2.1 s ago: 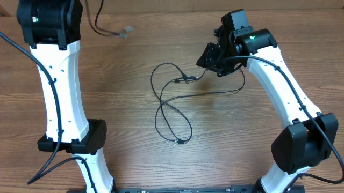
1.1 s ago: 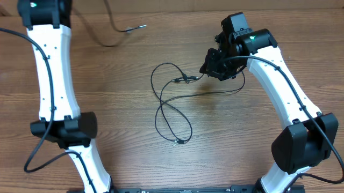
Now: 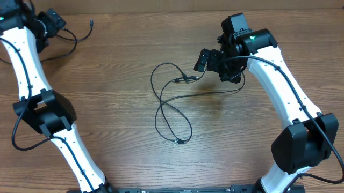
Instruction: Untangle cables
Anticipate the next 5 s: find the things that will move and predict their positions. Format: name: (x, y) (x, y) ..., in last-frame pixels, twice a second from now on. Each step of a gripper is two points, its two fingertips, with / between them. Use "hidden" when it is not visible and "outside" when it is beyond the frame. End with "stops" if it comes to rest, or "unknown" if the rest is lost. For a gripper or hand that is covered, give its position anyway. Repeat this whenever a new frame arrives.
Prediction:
thick black cable with silver plugs: (46, 41) (46, 41) (46, 41) (47, 38) (50, 34) stops
robot's left gripper: (47, 43)/(64, 24) (41, 51)/(62, 36) (53, 66)/(65, 51) (72, 51)/(72, 51) (69, 51)/(75, 28) (128, 49)/(145, 37) (143, 33)/(170, 31) (140, 87)/(168, 85) (177, 109)/(189, 129) (173, 123)/(177, 144) (179, 129)/(180, 140)
robot's right gripper: (196, 69)/(221, 77) (199, 75)/(223, 83) (199, 76)/(224, 84) (199, 76)/(224, 84) (200, 75)/(225, 83) (221, 61)/(244, 73) (242, 63)/(264, 78) stops

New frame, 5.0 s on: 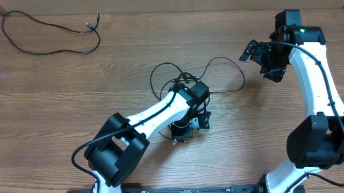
black USB cable: (171, 101) (170, 100) (176, 90) (188, 69) (184, 53) (162, 41) (91, 48) (63, 67) (45, 83) (43, 89) (42, 91)
robot's left gripper: (179, 128)/(181, 139) (176, 134)/(177, 144) (186, 117)/(186, 117) (199, 38)/(199, 38) outside outside (48, 6)/(48, 6) (5, 30)/(5, 30) outside outside/(3, 56) (20, 103)/(34, 81)

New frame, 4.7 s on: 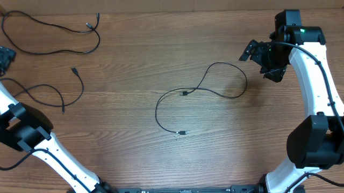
black USB cable: (42, 91) (42, 91) (42, 91) (43, 89) (45, 85) stops
robot's left gripper: (0, 88)/(13, 63) (29, 106)/(43, 85) (44, 109)/(52, 97) (49, 100)/(49, 100) (53, 90)/(56, 82) (46, 72)/(54, 50) (111, 57)/(129, 46) (145, 63)/(169, 63) (141, 64)/(165, 63) stops
robot's right gripper: (242, 60)/(264, 75) (242, 60)/(264, 75) (242, 60)/(264, 75) (242, 60)/(264, 75) (242, 60)/(264, 75) (242, 60)/(264, 75) (242, 60)/(264, 74) (245, 58)/(269, 68) (234, 64)/(257, 64) (232, 78)/(250, 75) (235, 77)/(246, 74)

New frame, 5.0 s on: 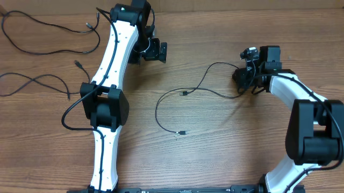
thin black cable with white tag: (201, 95) (197, 92) (194, 84) (193, 76) (197, 67) (198, 65) (199, 66) (201, 67) (203, 68) (194, 71) (170, 74)
robot's left gripper: (141, 63)/(165, 61) (148, 64)/(170, 61) (163, 47)/(179, 48) (188, 52)/(207, 65) (196, 38)/(212, 56) (208, 46)/(218, 58) (208, 49)/(215, 57) (211, 52)/(212, 54) (211, 51)/(211, 51) (202, 39)/(202, 39) (165, 25)/(165, 25)
robot's right gripper: (235, 77)/(246, 74) (240, 71)/(240, 71) (222, 46)/(222, 46) (216, 18)/(216, 18) (219, 7)/(219, 7) (214, 6)/(214, 6) (218, 2)/(218, 2) (218, 2)/(218, 2) (223, 8)/(223, 8) (243, 19)/(242, 24) (239, 32)/(242, 48)

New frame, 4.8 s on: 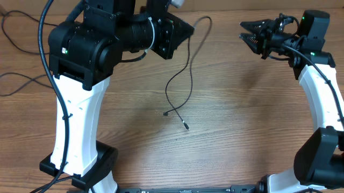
thin black cable with white tag: (187, 72) (144, 76) (110, 79) (110, 78) (110, 78) (110, 78) (110, 78) (110, 79) (117, 72) (123, 71) (104, 96)
robot's left gripper: (191, 31)/(192, 31) (104, 31)/(104, 31) (105, 32)/(105, 32) (91, 39)/(124, 33) (114, 43)/(138, 38) (120, 51)/(137, 44) (130, 52)/(139, 48) (132, 57)/(132, 57) (121, 47)/(121, 46) (107, 43)/(107, 43) (83, 65)/(83, 65)
robot's right gripper: (241, 26)/(241, 34) (245, 43)/(256, 64) (252, 45)/(265, 65) stops

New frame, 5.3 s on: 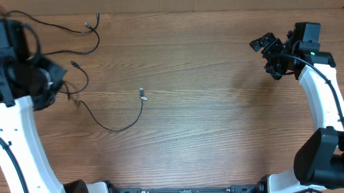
thin black cable with white tag: (91, 110) (74, 132) (65, 132) (61, 131) (53, 131) (48, 132) (50, 122) (51, 117) (50, 125) (47, 133) (47, 133)
robot's left gripper: (58, 86)/(58, 86) (16, 128)/(16, 128) outside outside/(2, 128) outside outside (14, 114)/(14, 114) (22, 77)/(22, 77) (11, 129)/(11, 129) (7, 156)/(7, 150) (3, 165)/(5, 137)

